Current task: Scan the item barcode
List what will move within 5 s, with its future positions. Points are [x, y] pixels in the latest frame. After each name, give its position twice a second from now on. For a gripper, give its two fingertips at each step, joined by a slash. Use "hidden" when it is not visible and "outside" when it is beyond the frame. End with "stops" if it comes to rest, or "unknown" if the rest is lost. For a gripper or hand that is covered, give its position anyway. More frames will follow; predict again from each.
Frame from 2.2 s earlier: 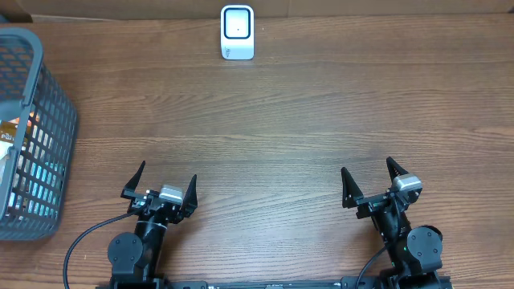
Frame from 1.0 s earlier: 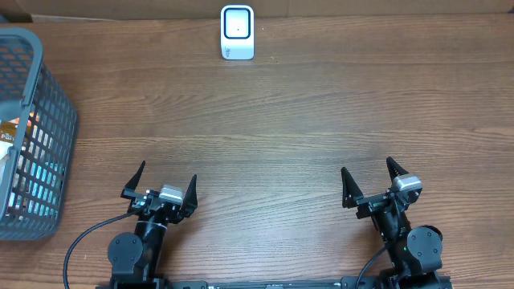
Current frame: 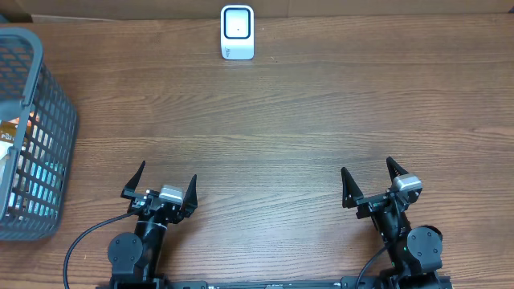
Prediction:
robot's left gripper: [146, 163]/[189, 174] [145, 163]/[189, 174] [146, 164]/[189, 174] [144, 164]/[188, 172] [132, 152]/[181, 162] [126, 113]/[180, 132] [130, 94]/[180, 106] [38, 84]/[93, 75] outside outside outside

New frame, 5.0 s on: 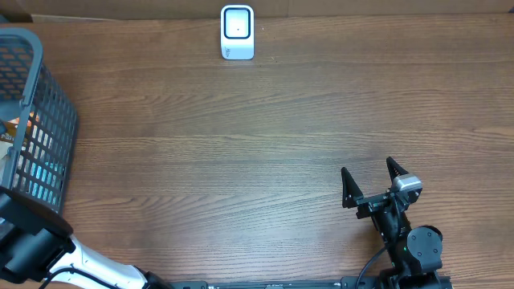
white plastic pouch: [10, 148] [10, 150] [7, 142] [7, 135] [15, 130] [21, 127] [21, 127] [21, 127] [21, 127] [21, 127] [12, 102]
robot's left gripper: outside outside/[8, 146] [8, 157]/[8, 157] outside outside outside [12, 139]/[43, 120] [13, 150]/[48, 133] [30, 144]/[38, 140] [28, 143]/[34, 139] outside

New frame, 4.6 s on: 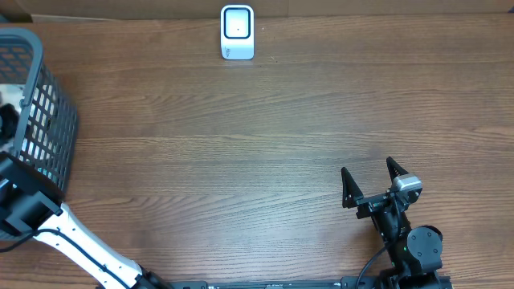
white plastic pouch: [16, 120] [10, 95] [37, 71] [129, 63] [160, 90] [202, 105] [261, 116] [293, 131] [292, 140] stops
robot's left gripper: [16, 135]/[23, 131] outside [6, 44]/[17, 42] [130, 75]/[139, 72] [162, 103]/[170, 101] [178, 119]/[185, 117] [260, 121]/[267, 120] [266, 138]/[301, 132] [210, 86]/[251, 78] outside/[34, 49] outside

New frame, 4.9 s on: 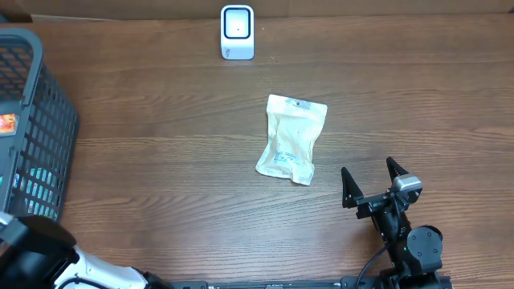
teal wrapped packet: [39, 185] [39, 186] [39, 187] [39, 188] hidden hidden hidden [164, 86] [205, 112] [238, 131] [238, 131]
robot's left gripper: outside [5, 202]/[24, 165] [19, 213]/[41, 182] [33, 198]/[40, 190] [30, 191]/[30, 191] outside [42, 53]/[42, 53] [184, 85]/[184, 85] [241, 131]/[241, 131] [237, 141]/[250, 135] [141, 62]/[179, 43]

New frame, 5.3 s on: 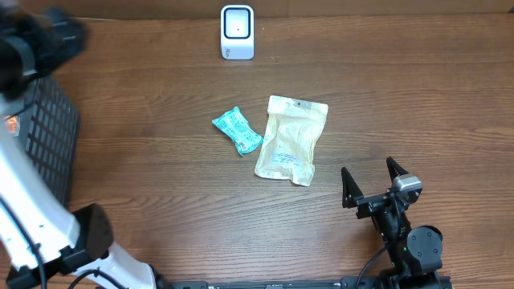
small teal and white tissue pack: hidden [10, 187] [10, 187] [10, 187] hidden hidden [20, 186] [18, 189] [18, 189] [18, 188] hidden
robot's left gripper: [26, 73]/[65, 37] outside outside/[6, 149] [5, 181]/[15, 168] [9, 189]/[21, 176] [19, 188]/[21, 186] [21, 187]/[21, 187] outside outside/[5, 137] outside/[36, 157] [7, 182]/[46, 167]

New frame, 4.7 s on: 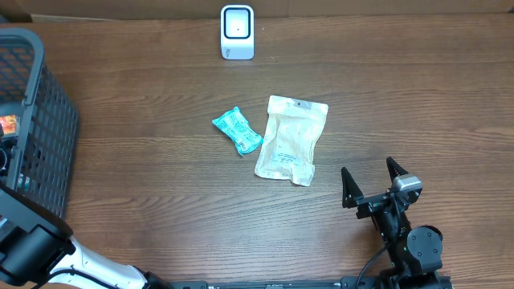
small teal and white tissue pack: [18, 188] hidden hidden hidden hidden hidden [122, 83] [156, 107] [212, 147] [223, 159] [226, 160]
robot's left gripper: outside/[39, 159] [12, 185]/[49, 172] [28, 181]/[29, 181] [3, 177]/[3, 177] outside outside [51, 44]/[51, 44] [188, 92]/[188, 92] [219, 133]/[219, 133] [204, 148]/[237, 136] [125, 55]/[172, 43]

